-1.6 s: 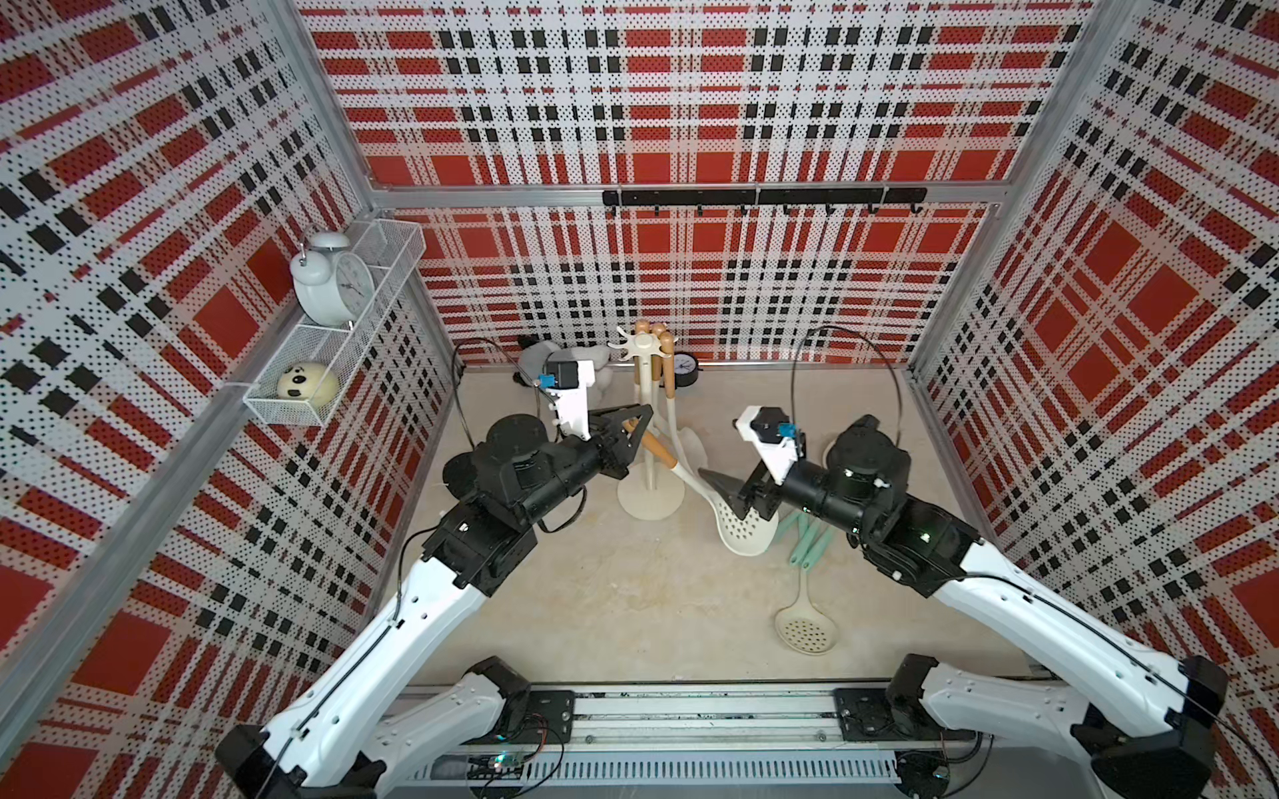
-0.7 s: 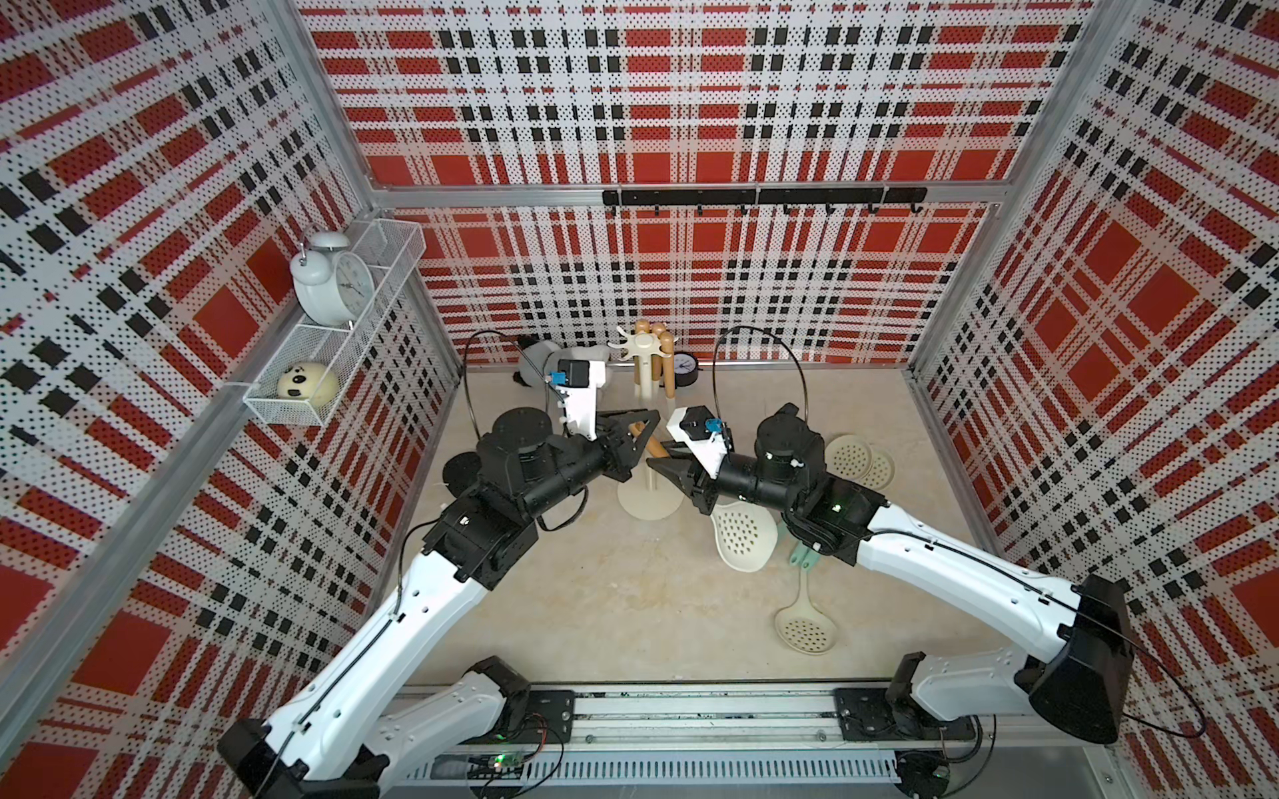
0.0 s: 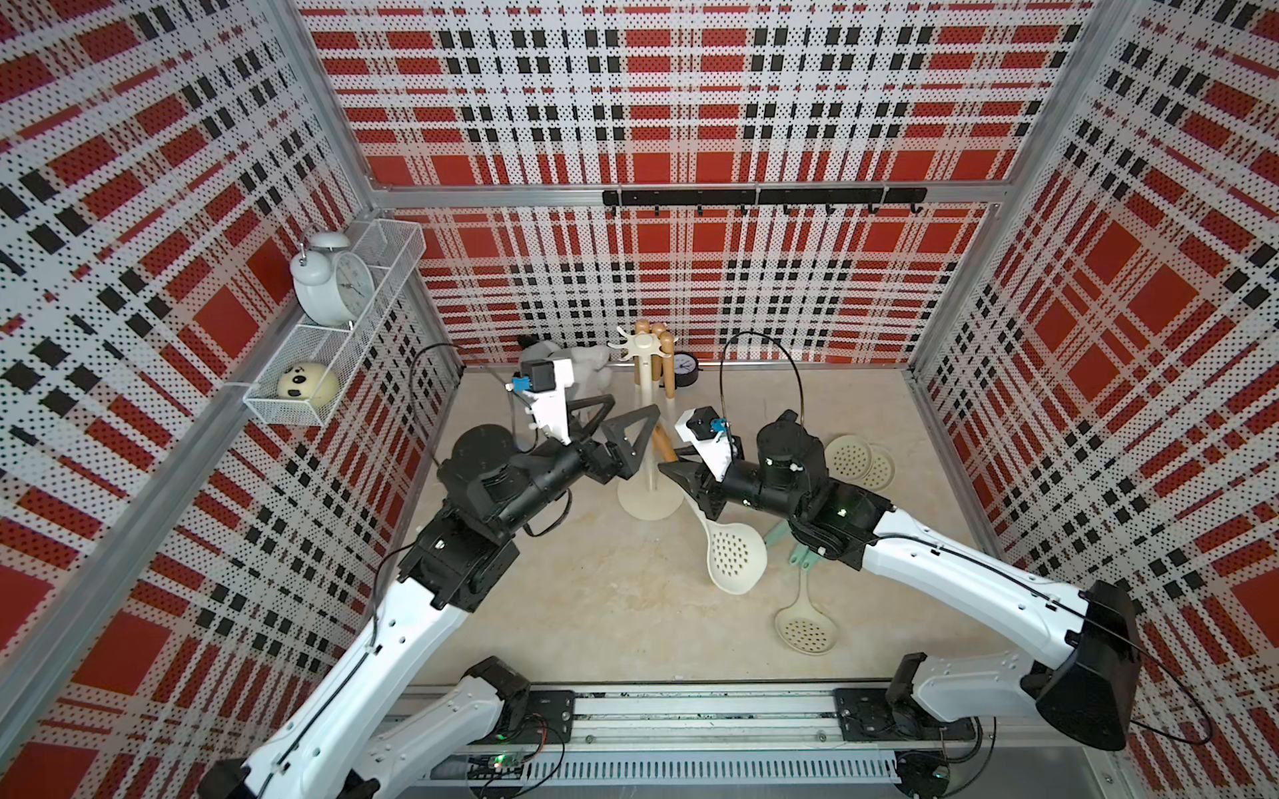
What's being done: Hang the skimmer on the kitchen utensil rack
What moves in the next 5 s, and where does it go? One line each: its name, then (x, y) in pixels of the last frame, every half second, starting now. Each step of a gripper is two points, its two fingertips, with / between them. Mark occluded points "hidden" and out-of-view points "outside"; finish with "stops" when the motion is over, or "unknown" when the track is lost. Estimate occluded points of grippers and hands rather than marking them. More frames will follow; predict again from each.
cream skimmer with wooden handle: (715, 521) (730, 496) (745, 471) (738, 471) (731, 471) (731, 469) (732, 466) (717, 462) (703, 459) (692, 451) (679, 433)
robot's left gripper: (612, 398)/(655, 409) (574, 411)/(610, 416) (610, 423)/(647, 432) (612, 424)/(651, 432) (614, 432)/(651, 440) (615, 434)/(651, 443) (618, 436)/(655, 444) (618, 436)/(655, 444) (620, 437)/(657, 445) (624, 455)/(666, 465) (686, 514)/(724, 533)
robot's right gripper: (662, 464)/(669, 454) (704, 411)/(713, 404) (686, 407)/(694, 401) (680, 407)/(689, 401) (675, 410)/(683, 404) (681, 413)/(690, 407) (687, 400)/(696, 394) (680, 401)/(688, 396) (670, 404)/(678, 398) (673, 430)/(708, 401) (817, 473)/(854, 484)

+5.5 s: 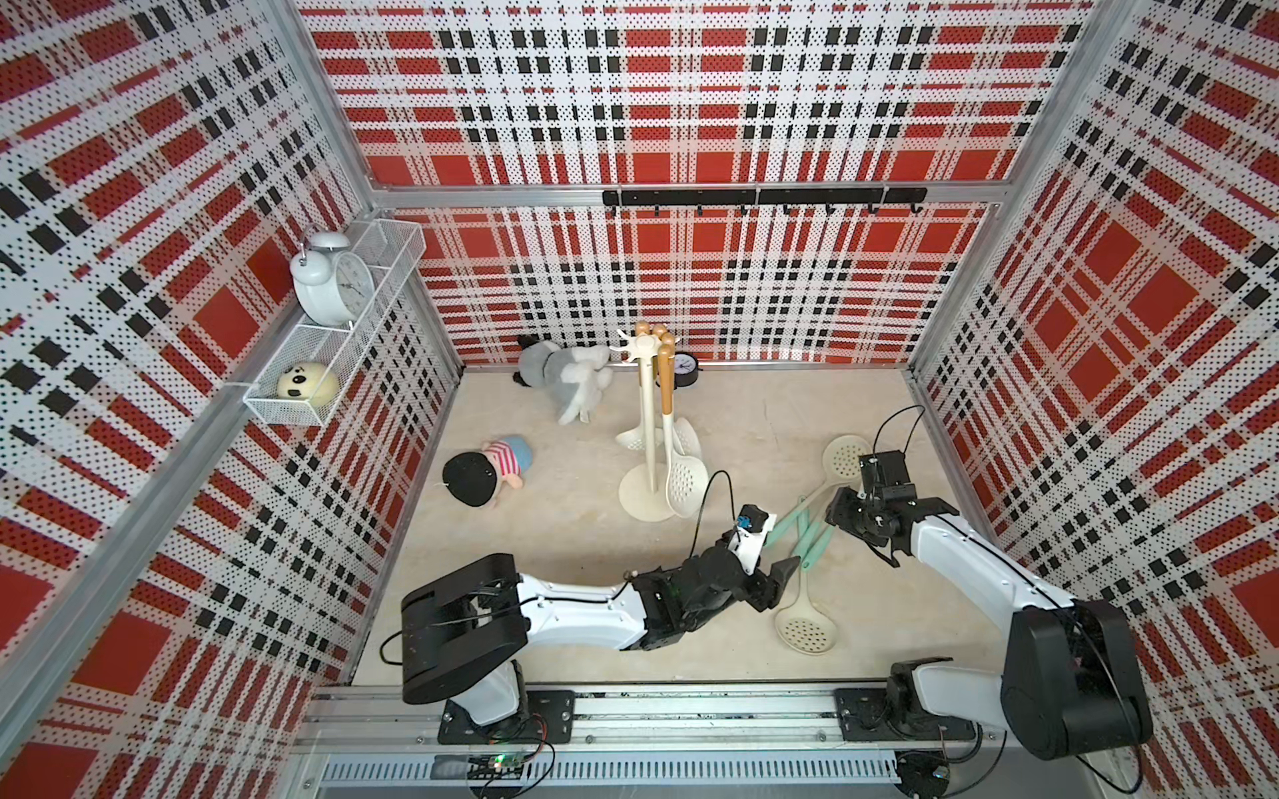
cream skimmer with mint handle: (823, 485) (823, 485) (823, 485) (818, 459) (809, 403) (808, 395) (833, 368) (843, 362) (843, 364) (821, 365) (732, 359)
robot's left gripper: (765, 536)/(797, 559) (767, 537)/(797, 559) (761, 539)/(791, 560) (744, 525)/(775, 543) (706, 472)/(736, 486) (704, 448)/(732, 467) (721, 461)/(753, 498) (743, 467)/(752, 481) (738, 459)/(746, 473) (731, 456)/(734, 460) (650, 418)/(656, 420)
robot's right gripper: (830, 509)/(854, 521) (814, 496)/(826, 502) (806, 492)/(818, 499) (812, 473)/(816, 476) (802, 420)/(805, 420) (782, 428)/(783, 425) (803, 381)/(801, 380) (806, 379)/(803, 378) (807, 381)/(804, 381) (806, 385)/(798, 383) (862, 426)/(894, 420)

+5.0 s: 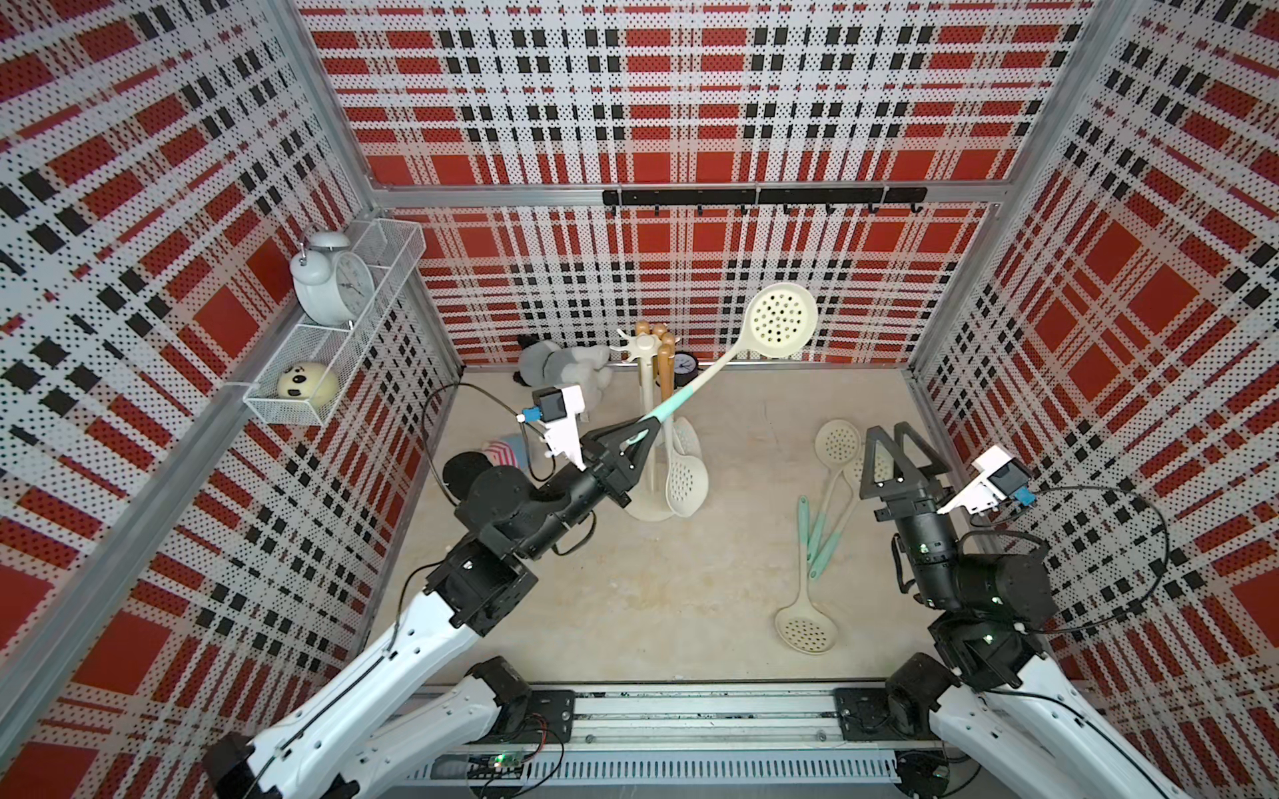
cream skimmer with mint handle: (733, 354) (720, 428) (761, 455) (787, 467) (791, 469) (791, 469) (775, 500) (764, 520) (763, 525) stops
robot's left gripper: (653, 421)/(658, 423) (654, 451)/(661, 453) (666, 471)/(672, 474) (667, 476)/(673, 480) (668, 475)/(673, 479) (669, 474)/(674, 478) (623, 426)/(661, 456) (614, 456)/(631, 462) (637, 437)/(653, 445) (647, 421)/(660, 429) (659, 423)/(667, 430)
robot's right gripper: (866, 429)/(892, 425) (726, 486)/(760, 432) (706, 495)/(719, 456) (696, 486)/(702, 467) (692, 486)/(699, 466) (684, 485)/(688, 474) (719, 472)/(726, 463) (732, 469)/(737, 464) (736, 474)/(741, 468) stops

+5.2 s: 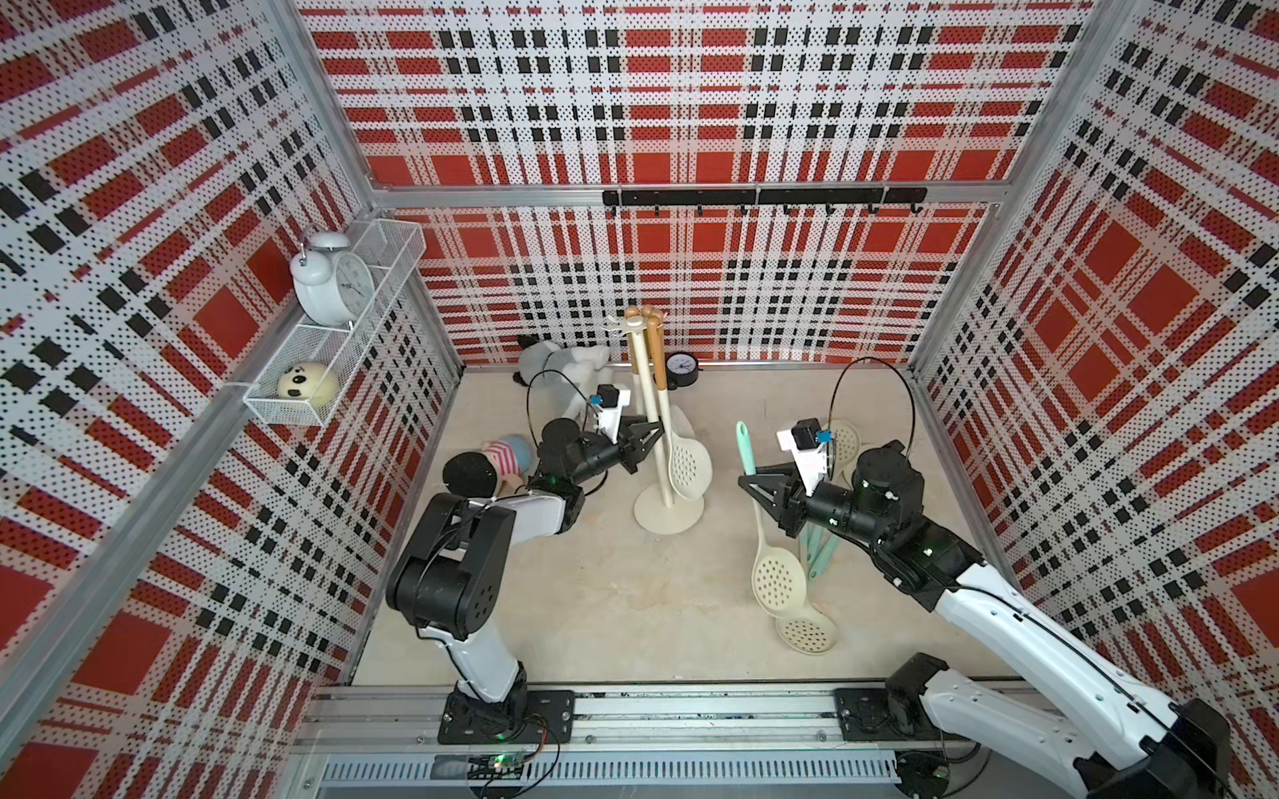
cream skimmer with mint handle: (769, 531) (779, 527) (786, 525) (787, 528) (786, 525) (781, 515) (747, 469) (751, 455) (744, 458) (737, 461) (731, 466)
cream utensil rack: (658, 441) (652, 448) (643, 457) stops
perforated spoon with wooden handle: (636, 388) (636, 394) (616, 413) (590, 441) (598, 453) (608, 455) (598, 465) stops
cream spoon with wooden handle: (669, 392) (672, 393) (655, 401) (634, 411) (646, 414) stops
robot's left gripper: (662, 421)/(667, 425) (665, 431)/(674, 433) (638, 441)/(648, 440) (619, 450)/(654, 439) (626, 460)/(668, 450) (630, 475)/(669, 479) (582, 410)/(613, 414) (596, 423)/(618, 429) (606, 427)/(623, 432) stops
robot's right gripper: (741, 479)/(746, 474) (763, 468)/(769, 463) (766, 470)/(773, 465) (765, 476)/(772, 471) (766, 475)/(773, 470) (752, 465)/(758, 460) (706, 429)/(710, 421) (710, 414)/(712, 407) (700, 420)/(702, 413) (695, 422)/(696, 415) (687, 431)/(688, 424)

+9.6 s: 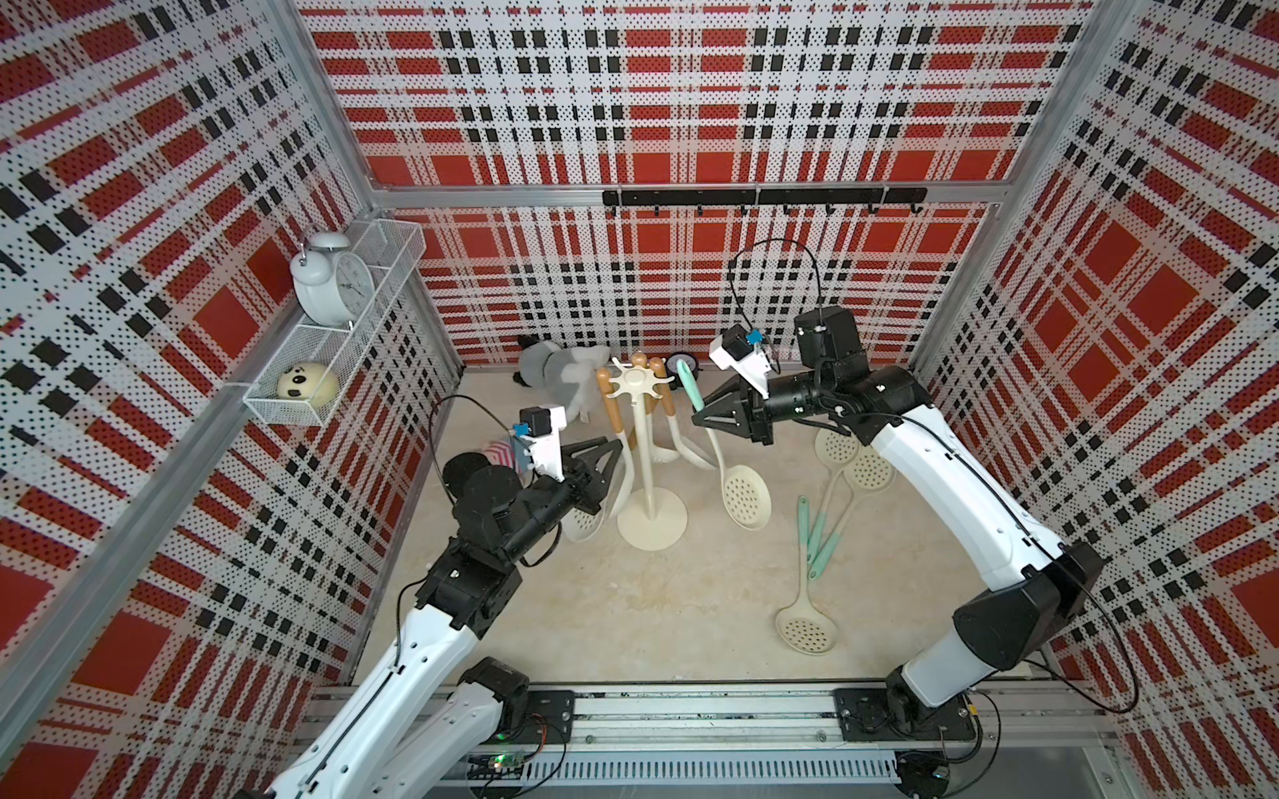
cream skimmer with mint handle: (727, 455) (723, 461) (708, 463) (687, 457) (670, 452) stops
perforated spoon with wooden handle: (596, 465) (596, 465) (596, 465) (596, 465) (596, 465) (596, 465) (591, 465) (583, 465) (576, 465) (569, 463) (562, 462)
robot's left gripper: (606, 440)/(620, 444) (608, 441)/(621, 445) (608, 441)/(621, 444) (594, 437)/(616, 441) (600, 427)/(621, 431) (607, 423)/(627, 426) (620, 422)/(628, 423) (614, 426)/(623, 428) (604, 436)/(613, 438) (582, 437)/(592, 438) (571, 439)/(581, 440)
robot's right gripper: (694, 419)/(695, 412) (687, 427)/(688, 421) (676, 435)/(676, 428) (682, 454)/(686, 436) (718, 454)/(726, 431) (720, 459)/(728, 438) (723, 465)/(731, 444) (730, 473)/(738, 453) stops

